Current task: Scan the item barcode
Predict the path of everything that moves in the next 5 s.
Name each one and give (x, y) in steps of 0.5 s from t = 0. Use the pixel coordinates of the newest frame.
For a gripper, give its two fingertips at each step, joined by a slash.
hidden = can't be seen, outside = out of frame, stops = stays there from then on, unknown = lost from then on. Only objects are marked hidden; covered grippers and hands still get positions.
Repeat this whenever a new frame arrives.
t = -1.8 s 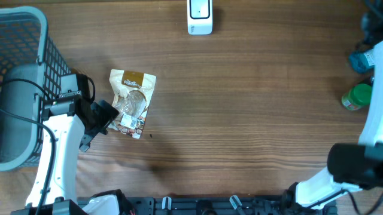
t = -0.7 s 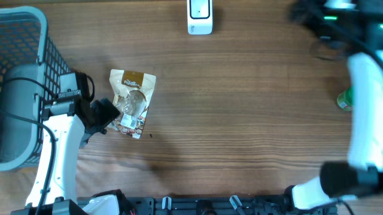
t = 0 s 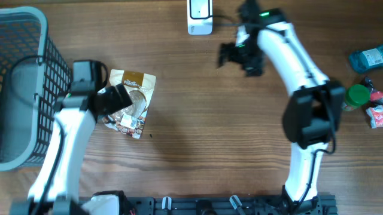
beige and brown snack pouch: (130, 103) (143, 102) (155, 102) (186, 91) (186, 91) (183, 89) (178, 87) (179, 85) (181, 81) (183, 78) (183, 76)
robot's left gripper: (97, 111)/(125, 98) (115, 114)/(135, 108) (140, 114)/(156, 111) (161, 97)/(187, 94) (100, 87)/(133, 77) (99, 95)/(132, 86) (98, 97)/(132, 88) (137, 103)/(164, 95) (149, 110)/(169, 103) (168, 102)/(168, 102) (170, 101)/(170, 101)
robot's right gripper: (221, 66)/(247, 74) (254, 59)/(279, 71) (254, 59)/(279, 71) (252, 59)/(277, 71) (188, 71)/(216, 71) (174, 81)/(200, 81) (187, 79)/(213, 84) (193, 59)/(213, 67) (198, 65)/(219, 72) (202, 70)/(221, 77) (189, 73)/(202, 81)

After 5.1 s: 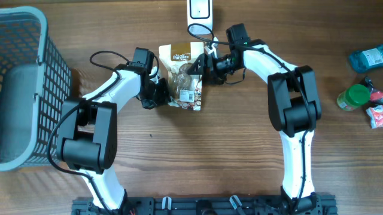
beige and brown snack pouch: (183, 75) (175, 71) (176, 68) (185, 77) (183, 72) (178, 68) (182, 66) (186, 63) (188, 62) (185, 62) (177, 64)
robot's left gripper: (170, 101)/(170, 101) (170, 102)/(170, 102) (161, 106)/(181, 95) (161, 104)/(172, 99) (167, 98)/(167, 98) (172, 100)/(172, 100) (160, 103)/(182, 91) (150, 106)/(172, 93) stops
robot's right gripper: (187, 73)/(198, 81) (181, 78)/(181, 79) (184, 75)/(184, 75) (189, 84)/(195, 89) (181, 72)/(193, 83) (177, 81)/(178, 82) (192, 72)/(193, 74) (192, 66)/(193, 68) (187, 57)/(196, 66) (188, 58)/(193, 61) (186, 64)/(187, 64)

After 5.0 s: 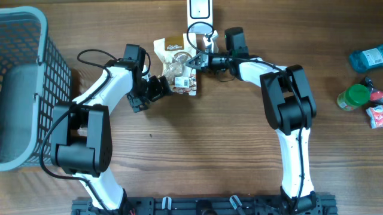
beige and brown snack pouch: (177, 64) (185, 56) (195, 52) (203, 54) (203, 54) (203, 55) (200, 74) (198, 82) (198, 82) (206, 82) (210, 83)
robot's left gripper: (148, 107)/(170, 95) (148, 108)/(170, 95) (147, 108)/(170, 95) (147, 108)/(170, 95) (158, 102)/(177, 87) (177, 94)/(189, 75) (150, 115)/(166, 94) (146, 116)/(163, 97) (167, 92)/(183, 73) (185, 83)/(193, 68) (191, 79)/(191, 79)
robot's right gripper: (186, 64)/(187, 64) (199, 55)/(199, 55) (202, 45)/(202, 45) (206, 41)/(206, 42) (205, 41)/(205, 42) (205, 41)/(205, 42) (204, 55)/(204, 55) (207, 55)/(217, 67) (224, 64)/(237, 73) (224, 71)/(237, 80) (223, 72)/(236, 83)

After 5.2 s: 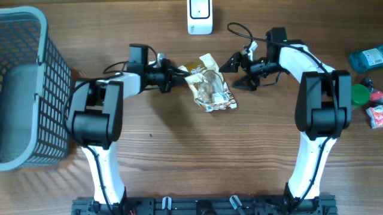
beige and brown snack pouch: (210, 84) (200, 91) (196, 90) (196, 90) (194, 87) (200, 79) (212, 59) (215, 41) (217, 31) hidden hidden
robot's left gripper: (189, 76)/(189, 75) (182, 75)/(182, 75) (178, 74)/(178, 74) (178, 74)/(178, 74) (177, 82)/(179, 66) (178, 85)/(179, 62) (181, 82)/(188, 62) (149, 80)/(171, 66) (145, 84)/(169, 71) (139, 85)/(164, 72) (124, 102)/(152, 90)
robot's right gripper: (219, 72)/(231, 86) (192, 67)/(198, 79) (205, 68)/(206, 79) (193, 77)/(194, 85) (193, 80)/(194, 83) (200, 69)/(200, 72) (214, 52)/(214, 54) (220, 27)/(220, 27) (223, 18)/(224, 20) outside (190, 6)/(193, 1)

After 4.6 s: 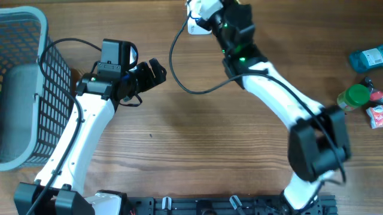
beige and brown snack pouch: hidden (184, 10) (184, 12) (183, 14) (193, 7) (234, 8) (292, 42) (350, 75) (350, 67) (337, 72) (337, 72)
robot's left gripper: (139, 85)/(164, 72) (115, 101)/(145, 90) (103, 106)/(135, 95) (103, 106)/(134, 95) (94, 100)/(125, 88) (88, 118)/(111, 102) (114, 102)/(141, 93) (128, 100)/(155, 93) (128, 96)/(155, 89) (75, 47)/(117, 41) (16, 45)/(72, 32)
robot's right gripper: outside (186, 9)/(189, 3) (177, 18)/(177, 13) (178, 21)/(179, 17) (183, 9)/(186, 4) outside (320, 33)/(327, 34) (357, 51)/(371, 66) outside outside (381, 15)/outside

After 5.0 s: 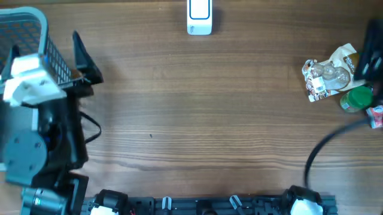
robot's left gripper: (16, 45)/(72, 32) outside/(34, 151) outside/(60, 167) (4, 160)/(64, 152) (63, 110)/(102, 110) (89, 112)/(119, 111) (99, 119)/(126, 116) (102, 115)/(130, 112) (98, 116)/(128, 112) stops
robot's right gripper: (381, 15)/outside (343, 161)/outside outside (305, 155)/(375, 149) (276, 114)/(310, 103) (275, 114)/(306, 108) (276, 114)/(307, 108) (276, 114)/(307, 108) (276, 114)/(307, 108) (269, 113)/(301, 105) (268, 114)/(300, 105)

